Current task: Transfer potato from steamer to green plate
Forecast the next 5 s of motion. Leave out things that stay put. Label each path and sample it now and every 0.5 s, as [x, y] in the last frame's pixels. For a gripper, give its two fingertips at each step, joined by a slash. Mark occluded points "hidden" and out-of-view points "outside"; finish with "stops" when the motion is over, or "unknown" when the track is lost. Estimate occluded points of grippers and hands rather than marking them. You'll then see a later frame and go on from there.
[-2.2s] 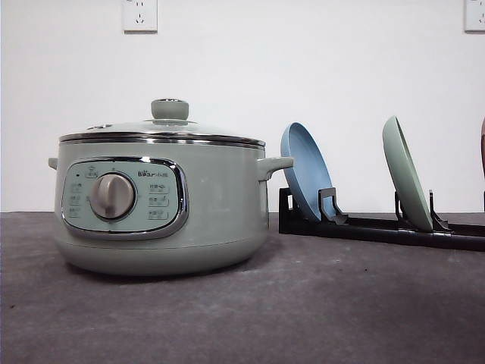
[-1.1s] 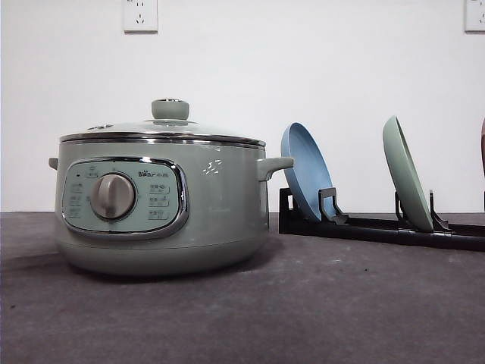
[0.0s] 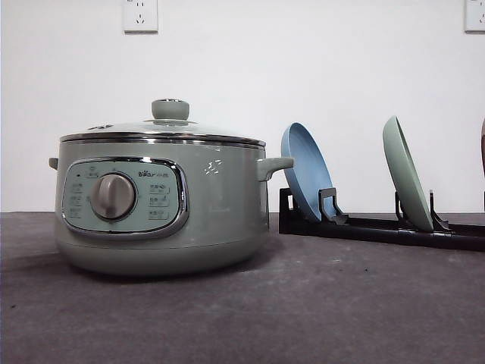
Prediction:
green plate: [407, 174] [407, 174] [407, 174] [407, 174] [407, 174] [407, 174] [407, 174] [407, 168] [403, 104] [416, 108] [432, 131]
right gripper: outside outside [405, 0]/[445, 40] [386, 38]/[433, 71] [366, 90]/[416, 114] [368, 115]/[403, 131] [377, 124]/[398, 130] [381, 125]/[395, 125] [384, 55]/[396, 53] [398, 60]/[411, 55] [415, 88]/[428, 81]

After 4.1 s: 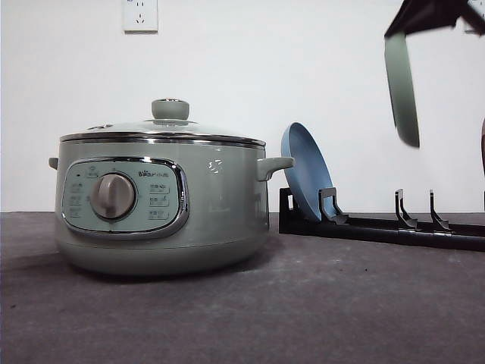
green plate: [402, 89] [419, 112] [435, 136] [446, 167] [430, 229] [421, 266] [417, 290] [417, 300] stops
left gripper: outside outside outside outside outside outside outside outside outside [55, 6]/[102, 0] [111, 75]/[169, 52]
right gripper: [385, 37]/[397, 35] [401, 66]/[414, 60] [418, 94]/[432, 86] [425, 135]/[439, 123] [397, 224]/[407, 210] [382, 282]/[392, 265] [327, 176]/[370, 189] outside outside outside outside

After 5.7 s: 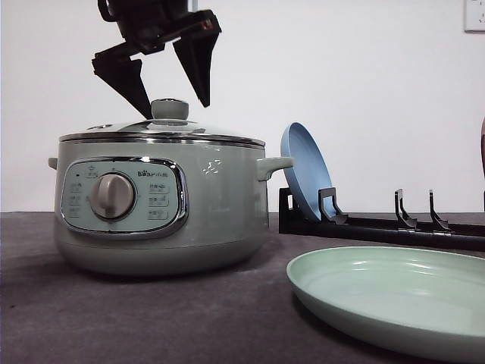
glass steamer lid: [164, 127] [164, 127] [164, 127] [167, 116] [172, 88] [164, 65] [124, 64] [36, 71] [13, 73] stops
left gripper: [150, 120]/[207, 106] [155, 118]/[199, 110] [156, 118]/[187, 113] [158, 100]/[190, 97] [162, 70]/[193, 63] [153, 46]/[185, 39] [113, 45]/[146, 40] [25, 52]/[60, 49] [3, 53]/[38, 51] stops
right gripper: outside outside outside outside outside outside outside outside [390, 0]/[433, 19] [260, 8]/[306, 44] [150, 72]/[198, 100]

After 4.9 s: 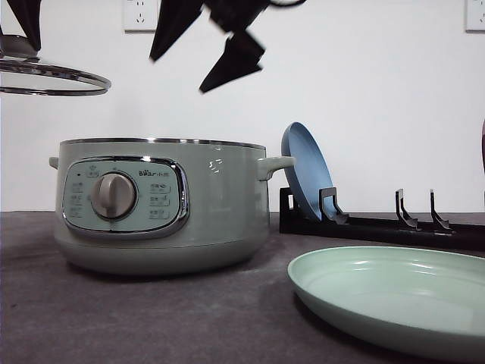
brown potato: hidden hidden hidden hidden [171, 146] [224, 29] [357, 4] [421, 139] [427, 238] [427, 271] [426, 275]
right gripper: [152, 61]/[201, 92] [132, 146]/[176, 151] [139, 187]/[179, 186] [153, 202]/[180, 198] [153, 160]/[184, 151] [203, 36]/[238, 31] [335, 5]/[368, 2] [389, 157]/[426, 143] [391, 251]/[432, 237] [391, 283]/[432, 268] [407, 148]/[456, 151]

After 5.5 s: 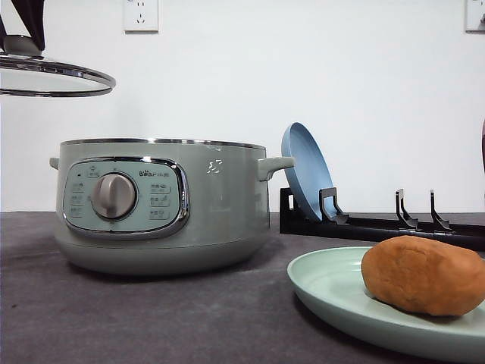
glass steamer lid: [18, 72] [18, 72] [29, 71] [56, 71] [95, 71] [133, 71] [155, 77] [155, 102] [161, 115] [161, 121] [161, 124]
left gripper: [8, 52]/[43, 50] [8, 52]/[43, 50] [19, 52]/[54, 49] [47, 50]/[81, 48] [85, 49]/[120, 47] [124, 48]/[158, 46] [145, 54]/[181, 52] [145, 79]/[181, 77] [152, 95]/[186, 92] [153, 108]/[187, 104] [154, 115]/[187, 110]

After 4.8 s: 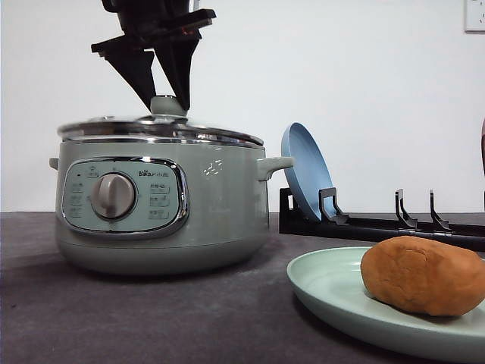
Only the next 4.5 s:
left gripper: [154, 115]/[187, 110] [155, 115]/[187, 111] [155, 116]/[188, 111] [155, 116]/[188, 112] [155, 117]/[187, 112] [155, 118]/[187, 113] [142, 97]/[188, 88] outside outside outside

